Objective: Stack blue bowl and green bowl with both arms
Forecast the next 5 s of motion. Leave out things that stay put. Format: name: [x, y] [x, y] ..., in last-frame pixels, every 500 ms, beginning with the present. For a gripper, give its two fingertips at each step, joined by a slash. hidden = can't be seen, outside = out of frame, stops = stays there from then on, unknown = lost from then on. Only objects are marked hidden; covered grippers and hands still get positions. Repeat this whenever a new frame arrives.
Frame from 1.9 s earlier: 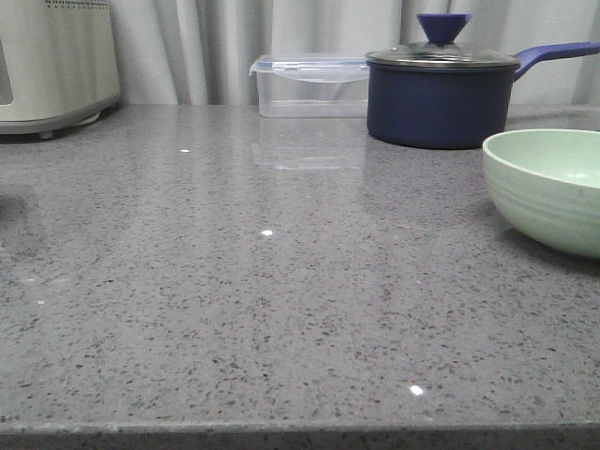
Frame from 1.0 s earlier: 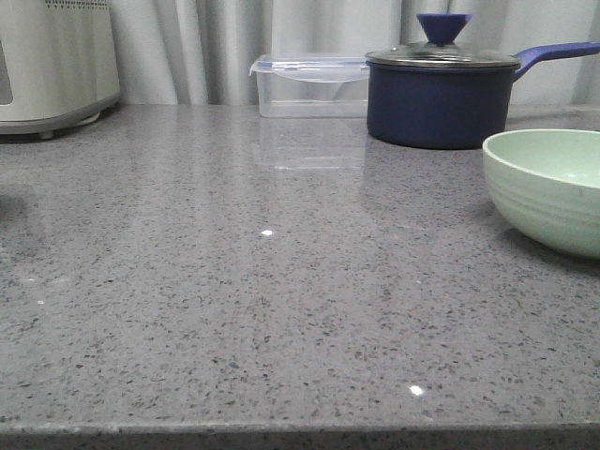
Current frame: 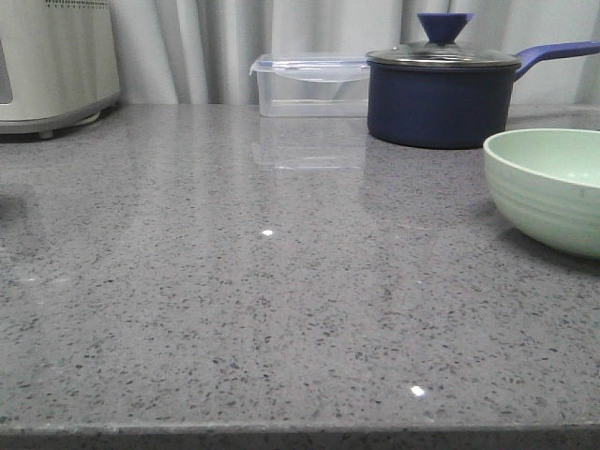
green bowl: [592, 194] [592, 194] [592, 194] [592, 194] [591, 193] [583, 186] [492, 151] [344, 147] [282, 168] [280, 175] [280, 175]
right gripper: outside outside outside outside outside outside [497, 116]/[513, 120] [411, 138]/[427, 140] [358, 140]/[375, 140] [378, 91]/[395, 93] [404, 155]/[415, 158]

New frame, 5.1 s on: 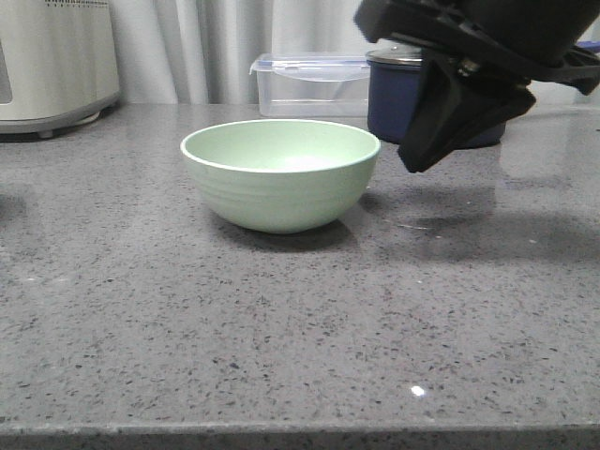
blue bowl: hidden hidden hidden hidden hidden hidden [0, 66] [55, 59] [216, 80] [271, 117] [271, 138]
left gripper: outside outside outside outside outside outside outside outside [140, 68]/[157, 61] [194, 98]/[214, 93] [178, 109]/[228, 102]
right gripper: [409, 168]/[419, 171] [387, 207]/[397, 208] [379, 201]/[390, 202] stops

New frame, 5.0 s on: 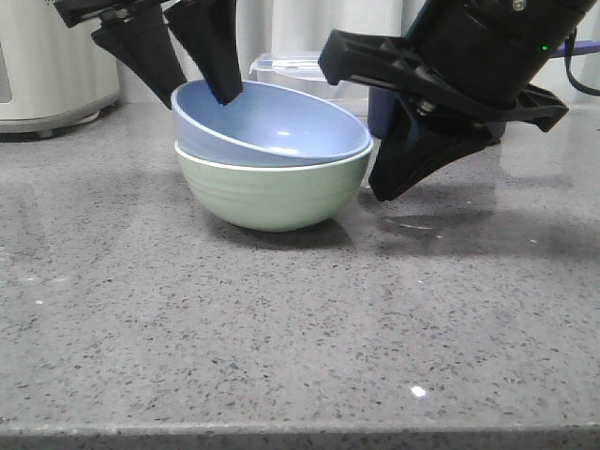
left gripper: [178, 109]/[228, 102] [143, 64]/[202, 59] outside outside outside outside outside outside outside outside outside
right gripper: [378, 198]/[388, 199] [399, 185]/[410, 186] outside outside outside outside outside outside outside outside outside

